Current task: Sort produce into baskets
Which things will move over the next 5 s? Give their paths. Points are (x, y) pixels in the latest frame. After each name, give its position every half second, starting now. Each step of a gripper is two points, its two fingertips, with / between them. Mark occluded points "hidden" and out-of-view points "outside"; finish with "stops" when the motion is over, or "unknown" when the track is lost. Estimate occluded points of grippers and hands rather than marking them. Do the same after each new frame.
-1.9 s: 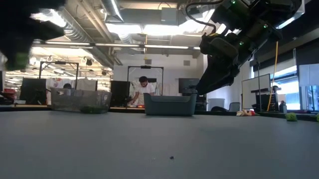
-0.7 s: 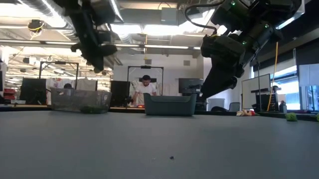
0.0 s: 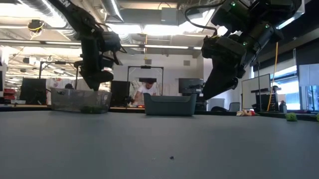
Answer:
green broccoli floret: (96, 90) (96, 100) (97, 109) stops
green broccoli floret: (291, 117) (291, 117) (291, 117) (291, 117) (291, 117) (283, 116) (246, 100) (201, 67) (190, 58) (185, 50) (181, 47)
robot's left gripper: (93, 88)/(97, 91) (96, 85)/(100, 89) (109, 85)/(112, 88) (112, 84)/(115, 86) (120, 81)/(123, 83) (120, 81)/(122, 83) (139, 75)/(142, 74) (166, 46)/(167, 40) (176, 42)/(177, 36) (182, 46)/(184, 42) (185, 41)/(185, 40)
robot's right gripper: (203, 94)/(205, 99) (206, 94)/(208, 98) (248, 91)/(250, 89) (276, 106)/(281, 102) (290, 118)/(296, 114) (292, 122)/(293, 121) (246, 105)/(247, 105) (201, 72)/(201, 73) (188, 61)/(188, 62) (182, 51)/(182, 52) (178, 48)/(178, 49)

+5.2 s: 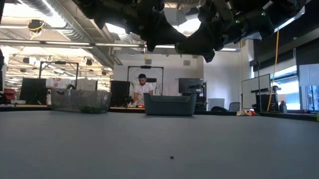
green broccoli floret: (180, 47) (149, 53) (114, 65) (89, 82) (83, 98) (85, 108) stops
robot's left gripper: (184, 42)/(184, 41) (158, 50)/(158, 49) (118, 61)/(118, 61) (91, 82)/(92, 82) (83, 88)/(85, 89) (85, 87)/(90, 89) (93, 85)/(98, 86) (96, 84)/(100, 85) (100, 82)/(104, 83) stops
robot's right gripper: (178, 47)/(178, 50) (201, 57)/(200, 65) (251, 100)/(254, 99) (280, 105)/(284, 102) (291, 105)/(295, 103) (303, 105)/(309, 103) outside outside outside outside outside

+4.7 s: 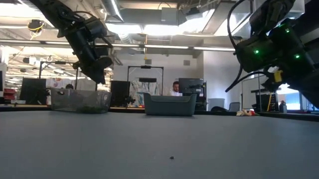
green broccoli floret: hidden hidden hidden hidden hidden hidden hidden (171, 47) (167, 42) (165, 34) (163, 27)
robot's left gripper: (101, 82)/(105, 83) (101, 82)/(105, 83) (101, 82)/(105, 82) (101, 81)/(105, 82) (102, 81)/(106, 82) (107, 72)/(110, 73) (124, 54)/(125, 51) (139, 41)/(139, 35) (158, 40)/(157, 29) (162, 36)/(162, 26) (162, 32)/(162, 29)
robot's right gripper: outside outside outside outside outside (296, 107)/(296, 107) (197, 69)/(197, 69) (169, 41)/(169, 42) (165, 36)/(165, 37) (162, 21)/(162, 22) (162, 21)/(162, 23)

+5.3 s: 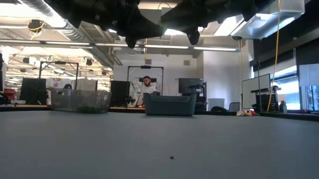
green broccoli floret: (161, 28) (131, 61) (104, 76) (88, 106) (87, 108) stops
robot's left gripper: (162, 32)/(162, 31) (129, 65)/(129, 65) (101, 79)/(102, 79) (89, 85)/(91, 86) (95, 78)/(98, 78) (89, 69)/(88, 65) (35, 53)/(22, 42) outside outside outside outside
robot's right gripper: (162, 20)/(162, 26) (210, 50)/(208, 58) (206, 90)/(207, 93) (205, 106)/(207, 107) (206, 108)/(207, 109) (205, 108)/(206, 108) (200, 104)/(202, 105) stops

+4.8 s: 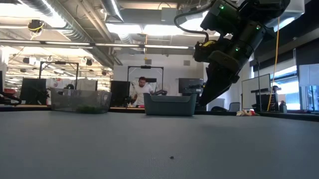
red chili pepper: hidden hidden (58, 47) (120, 24) (152, 12) (179, 12) (231, 10) (282, 7) hidden hidden hidden
robot's left gripper: outside outside (38, 58)/(34, 56) (129, 23)/(128, 22) (159, 9)/(159, 7) (163, 13)/(163, 11) (155, 16)/(155, 8) (146, 23)/(145, 15) (146, 23)/(145, 16) (148, 21)/(146, 15) (148, 21)/(146, 15)
robot's right gripper: (200, 104)/(201, 105) (200, 104)/(201, 105) (192, 98)/(193, 100) (161, 54)/(163, 61) (154, 17)/(153, 28) (153, 17)/(153, 19) (167, 17)/(167, 18) (290, 15)/(288, 17) outside outside outside

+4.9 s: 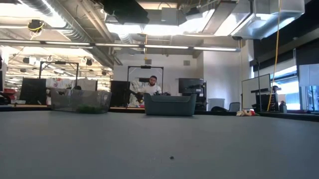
robot's left gripper: (148, 21)/(146, 15) (144, 26)/(141, 20) (103, 49)/(96, 42) (21, 52)/outside outside outside outside outside outside (24, 55)/(24, 55) (118, 53)/(118, 53)
robot's right gripper: outside outside (276, 21)/(271, 33) (221, 19)/(222, 25) (204, 40)/(205, 42) (203, 47)/(204, 48) stops

